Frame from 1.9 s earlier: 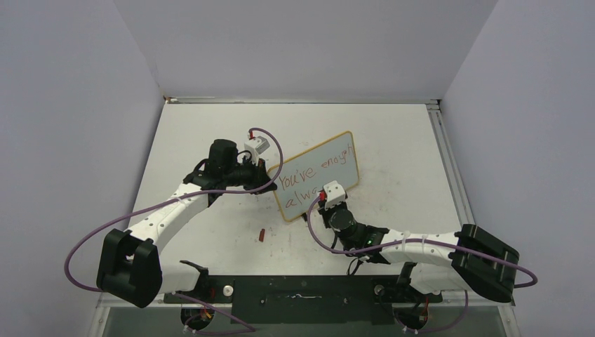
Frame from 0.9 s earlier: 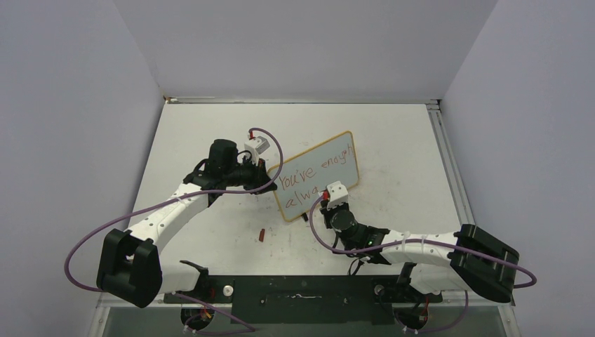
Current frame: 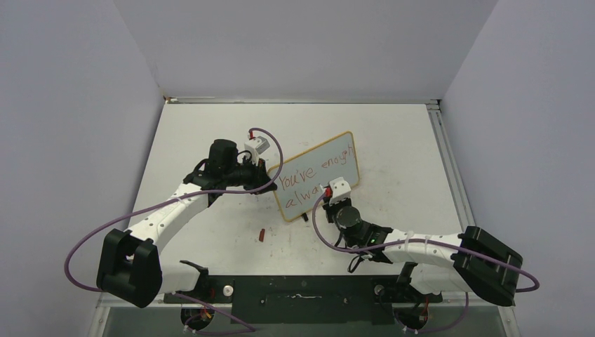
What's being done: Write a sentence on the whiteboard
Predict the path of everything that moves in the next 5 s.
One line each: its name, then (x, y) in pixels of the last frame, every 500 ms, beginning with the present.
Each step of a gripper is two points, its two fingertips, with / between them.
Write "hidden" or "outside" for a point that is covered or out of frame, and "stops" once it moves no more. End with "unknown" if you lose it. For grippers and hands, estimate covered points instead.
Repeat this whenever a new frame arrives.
robot's right gripper: (325, 195)/(329, 194) (325, 196)/(328, 194) (328, 198)/(331, 197) (329, 196)/(333, 194) (329, 191)/(332, 190) (323, 200)/(327, 199) (321, 210)/(325, 209) (335, 193)/(339, 192) (336, 189)/(339, 188) (334, 188)/(338, 187) (330, 192)/(334, 191)

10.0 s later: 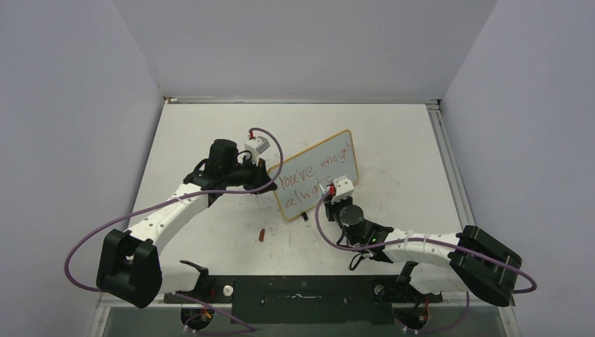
white marker pen: (326, 194) (333, 194) (328, 202) (313, 222) (304, 234) (301, 233) (308, 216) (310, 210) (311, 209) (330, 194) (338, 189)
robot's left gripper: (275, 186)/(276, 186) (272, 187)/(276, 189) (254, 185)/(268, 193) (279, 205)/(286, 226) (293, 224)/(296, 242) (299, 240)/(300, 242) (301, 228)/(302, 230) (305, 227)/(306, 228) (306, 226)/(307, 228) (282, 217)/(291, 221) (253, 233)/(262, 234)
robot's right gripper: (325, 194)/(328, 193) (332, 192)/(335, 191) (327, 195)/(331, 193) (310, 217)/(313, 215) (304, 237)/(305, 235) (303, 237)/(304, 235) (306, 224)/(318, 210) (309, 204)/(321, 200) (306, 203)/(308, 203) (327, 187)/(330, 186) (336, 181)/(340, 180)

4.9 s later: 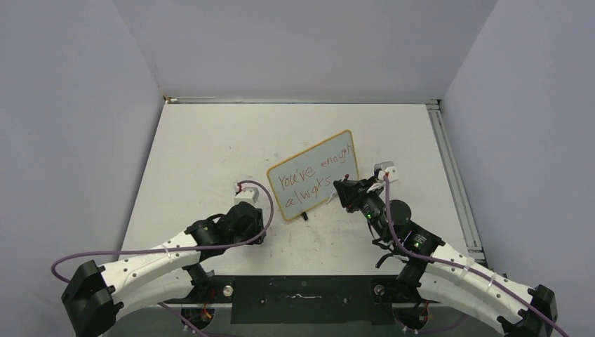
white marker pen: (337, 189) (340, 189) (340, 190) (336, 194) (329, 204) (321, 215) (315, 224) (313, 224) (311, 225) stops
red marker cap: hidden hidden hidden (274, 237) (284, 244) (292, 246) (299, 247) stops
robot's left gripper: (255, 231)/(264, 232) (253, 235)/(261, 236) (257, 234)/(265, 236) (263, 236)/(265, 237) (284, 245)/(286, 246) (297, 247)/(298, 248) stops
robot's right gripper: (336, 181)/(339, 180) (339, 180)/(343, 179) (339, 181)/(342, 180) (338, 183)/(341, 182) (327, 198)/(330, 198) (316, 214)/(318, 213) (314, 213)/(317, 212) (312, 214)/(315, 213) (309, 215)/(312, 214) stops

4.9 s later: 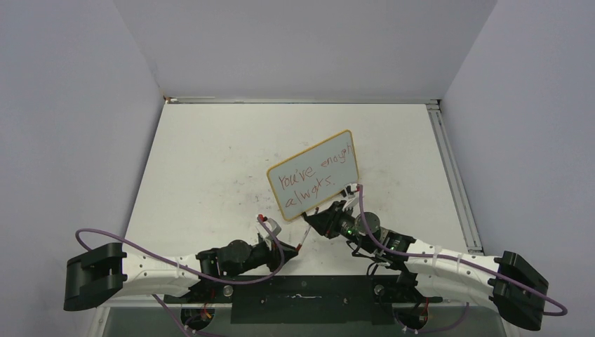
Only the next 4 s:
white marker pen: (309, 227) (307, 228) (305, 231) (307, 238) (304, 241) (302, 240) hidden hidden (342, 223)
red marker cap: (298, 248) (298, 246) (300, 243) (301, 246) hidden hidden hidden hidden (342, 239)
robot's left gripper: (297, 249)/(298, 251) (296, 247)/(298, 249) (301, 242)/(302, 243) (304, 243)/(305, 244) (303, 242)/(304, 243) (302, 241)/(302, 242) (290, 227)/(299, 234) (260, 211)/(277, 213) (215, 178)/(242, 171)
robot's right gripper: (307, 218)/(309, 217) (304, 221)/(307, 220) (302, 223)/(305, 221) (304, 236)/(308, 233) (301, 237)/(305, 234) (301, 236)/(305, 234) (317, 222)/(324, 220) (343, 207)/(370, 210) (369, 174)/(398, 179)

